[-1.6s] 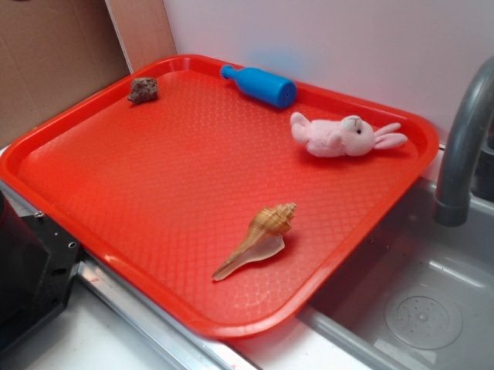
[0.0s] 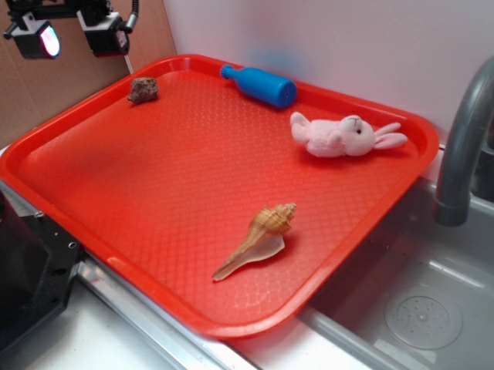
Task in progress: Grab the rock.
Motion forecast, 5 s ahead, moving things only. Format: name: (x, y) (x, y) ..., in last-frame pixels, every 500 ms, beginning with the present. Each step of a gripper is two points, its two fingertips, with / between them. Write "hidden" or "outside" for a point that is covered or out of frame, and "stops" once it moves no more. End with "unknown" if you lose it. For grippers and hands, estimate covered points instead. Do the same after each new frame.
robot's right gripper: (62, 55)/(117, 54) (107, 85)/(159, 80) (119, 88)/(167, 82) (126, 97)/(172, 90) (137, 103)/(167, 99) (125, 47)/(140, 45) (128, 36)/(142, 36) (119, 27)/(155, 25) (110, 56)/(159, 40) (120, 77)/(166, 59) (125, 81)/(171, 65)

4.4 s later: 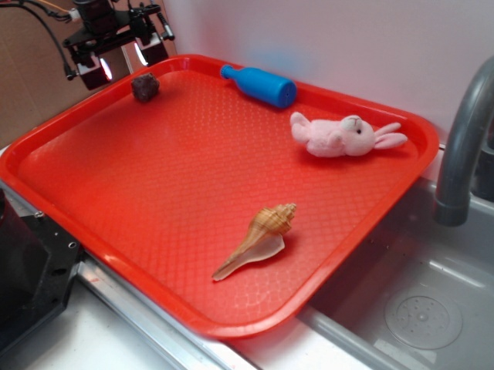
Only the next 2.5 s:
small brown rock: (145, 87) (145, 87) (148, 85) (153, 77) (133, 54) (113, 63)
robot's right gripper: (115, 77)/(161, 59) (123, 77)/(169, 59) (136, 92)/(181, 78) (146, 91)/(180, 81) (129, 62)/(169, 56) (132, 79)/(165, 75)

